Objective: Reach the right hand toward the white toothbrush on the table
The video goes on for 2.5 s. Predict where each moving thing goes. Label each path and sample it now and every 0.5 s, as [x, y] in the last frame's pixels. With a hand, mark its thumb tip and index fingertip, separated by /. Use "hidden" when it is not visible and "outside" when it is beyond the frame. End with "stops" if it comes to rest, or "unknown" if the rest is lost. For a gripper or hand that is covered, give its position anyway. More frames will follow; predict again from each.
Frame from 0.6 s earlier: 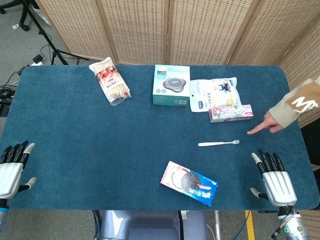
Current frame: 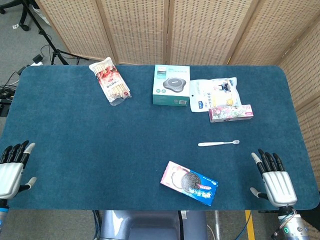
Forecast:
left robot hand: [34, 179]/[34, 144] [34, 175]/[33, 142] [35, 170]/[34, 145] [39, 172]/[33, 139] stops
right robot hand: [251, 188]/[253, 154] [251, 188]/[251, 154] [251, 188]/[251, 153] [250, 180]/[249, 149] [242, 167]/[238, 142] [226, 160]/[218, 140]

